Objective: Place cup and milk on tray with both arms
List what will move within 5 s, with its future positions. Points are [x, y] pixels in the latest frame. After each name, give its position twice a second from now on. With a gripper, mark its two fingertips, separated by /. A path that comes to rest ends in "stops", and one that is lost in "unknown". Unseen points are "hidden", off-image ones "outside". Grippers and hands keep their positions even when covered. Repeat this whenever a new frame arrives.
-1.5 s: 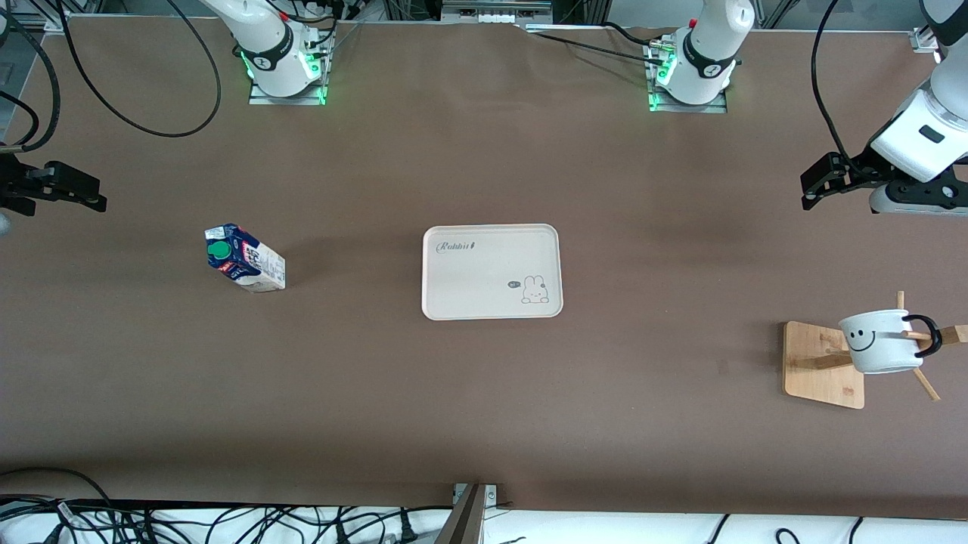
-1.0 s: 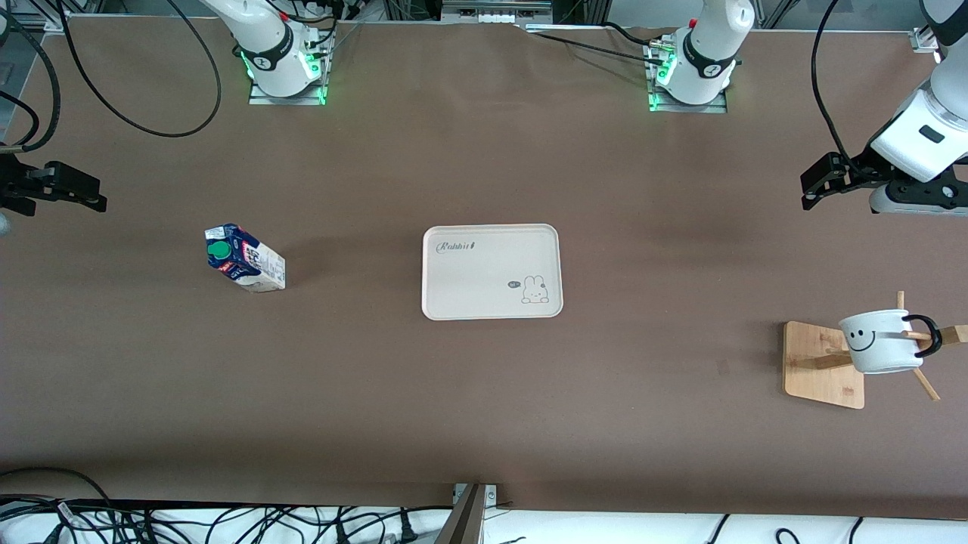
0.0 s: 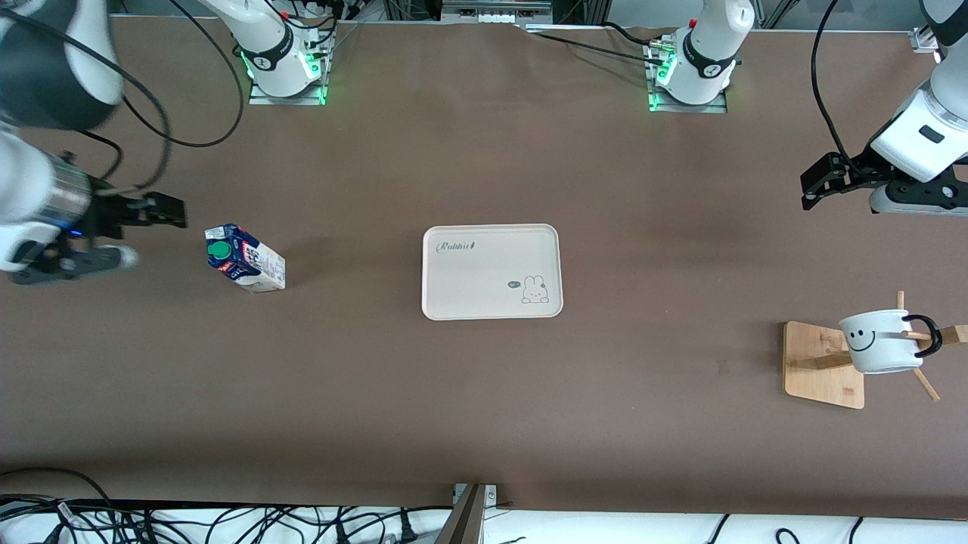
robot's left gripper: [805, 205]/[868, 209] [807, 203]/[870, 207] [803, 227]/[866, 231] [798, 250]/[858, 253] [802, 259]/[859, 258] [823, 270]/[874, 262] [838, 275]/[876, 261] [844, 307]/[870, 289] [852, 337]/[875, 317] [852, 337]/[872, 321] [849, 333]/[859, 325]
robot's right gripper: [121, 232]/[179, 222] [181, 267]/[230, 254] [179, 269]/[222, 259] [183, 262]/[225, 254] [188, 259]/[230, 252] [205, 256]/[247, 248] [205, 246]/[247, 238] [201, 248]/[244, 240] [202, 248]/[244, 239] [210, 247]/[243, 241] [218, 247]/[243, 242]

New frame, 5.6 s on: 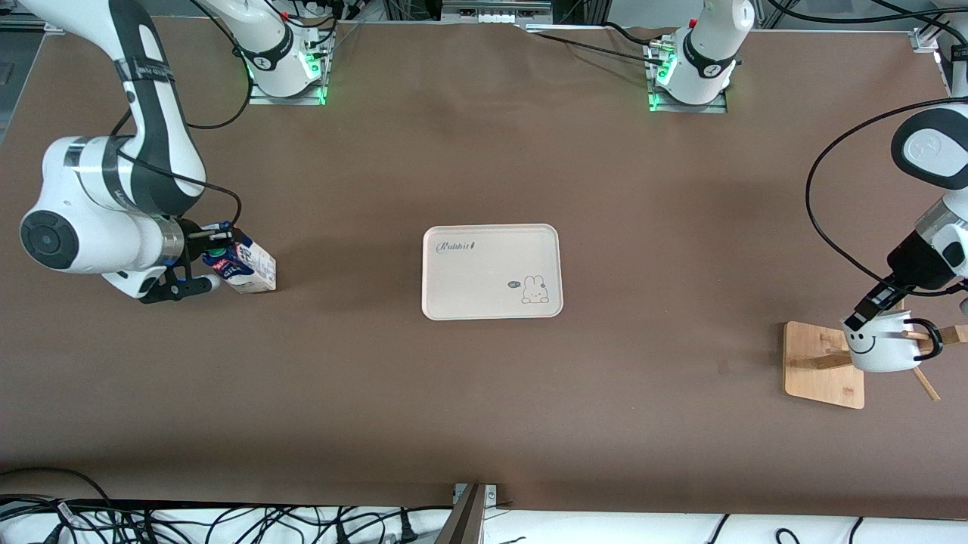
blue and white milk carton: [239, 260] [278, 232] [388, 221] [441, 253] [449, 255] stops
white smiley mug: [886, 342] [881, 334] [874, 317] [831, 270] [775, 225] [761, 209] [761, 207] [759, 206] [749, 202] [719, 202] hidden
robot's left gripper: [850, 327]/[852, 325] [843, 319]/[845, 318] [841, 295]/[844, 294] [808, 242]/[811, 241] [760, 189]/[764, 190] [747, 174]/[751, 174] [750, 170]/[754, 170] [749, 170]/[753, 170] [739, 167]/[743, 168] [713, 166]/[717, 167] [615, 204]/[620, 204]
robot's right gripper: [218, 243]/[235, 240] [245, 198]/[265, 197] [370, 188]/[390, 187] [432, 223]/[450, 222] [438, 229]/[455, 227] [436, 225]/[453, 222] [424, 227]/[459, 220] [416, 234]/[457, 227] [380, 219]/[427, 211] [253, 194]/[311, 193] [85, 222]/[150, 221]

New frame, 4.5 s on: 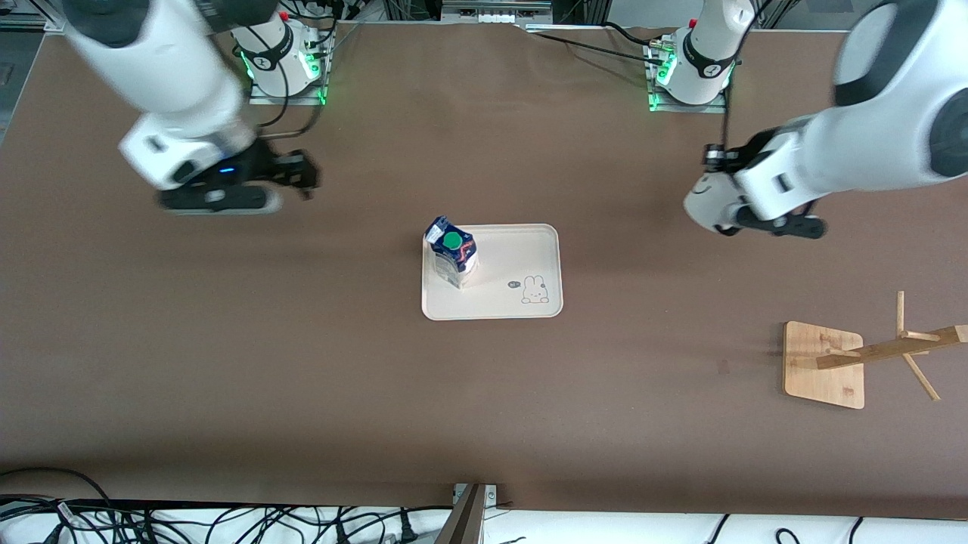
white smiley mug: [718, 202] hidden hidden hidden [530, 244] stops
robot's left gripper: [710, 166]/[714, 167] [612, 205]/[617, 205] [532, 232]/[535, 231] [505, 229]/[509, 228] [509, 232]/[513, 231] [507, 241]/[530, 235] [528, 246]/[571, 236] [609, 243]/[662, 244] [723, 230]/[782, 235] [782, 230]/[846, 231] [788, 202]/[850, 204]
robot's right gripper: [247, 195]/[306, 194] [84, 222]/[149, 221] [45, 233]/[110, 237] [28, 227]/[96, 228] [36, 224]/[104, 224] [34, 215]/[100, 216] [54, 201]/[117, 200] [44, 196]/[109, 194] [32, 195]/[98, 195] [31, 197]/[96, 199] [35, 209]/[100, 210]

